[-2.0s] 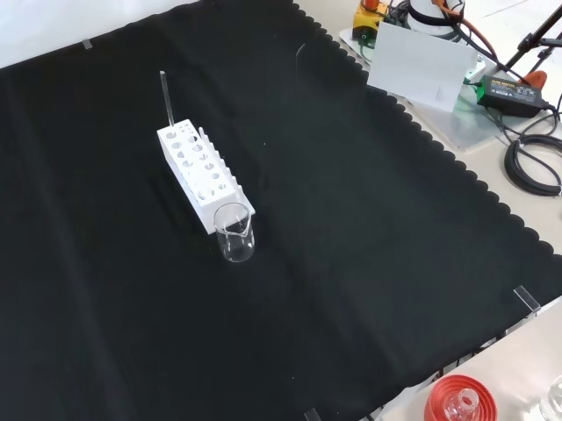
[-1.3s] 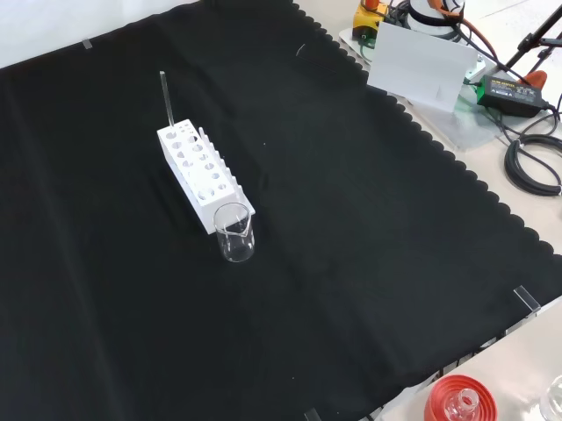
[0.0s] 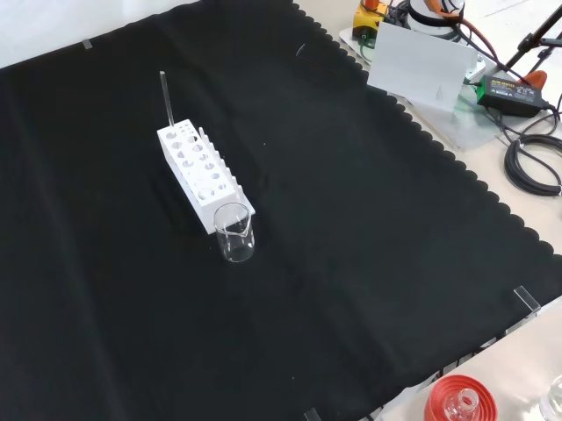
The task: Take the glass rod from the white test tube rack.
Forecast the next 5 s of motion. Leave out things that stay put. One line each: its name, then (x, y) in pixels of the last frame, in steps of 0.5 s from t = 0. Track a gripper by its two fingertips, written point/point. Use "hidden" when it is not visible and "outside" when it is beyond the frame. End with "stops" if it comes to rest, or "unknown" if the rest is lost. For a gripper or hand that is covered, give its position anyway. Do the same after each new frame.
robot gripper: outside outside (148, 17)/(186, 9) (144, 13)/(184, 6) (143, 34)/(180, 25) (142, 44)/(178, 33) (150, 59)/(183, 46) (151, 75)/(182, 62) (153, 91)/(182, 78) (158, 87)/(180, 76) (164, 77)/(179, 70)

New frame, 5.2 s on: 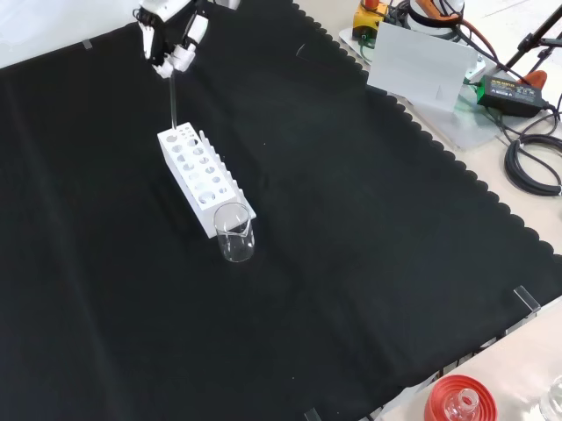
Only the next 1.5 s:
glass rod: (173, 109) (166, 94) (164, 77) (167, 65)
robot gripper: (167, 73)/(178, 68) (160, 55)/(173, 51) (159, 33)/(172, 30) (162, 16)/(176, 13)

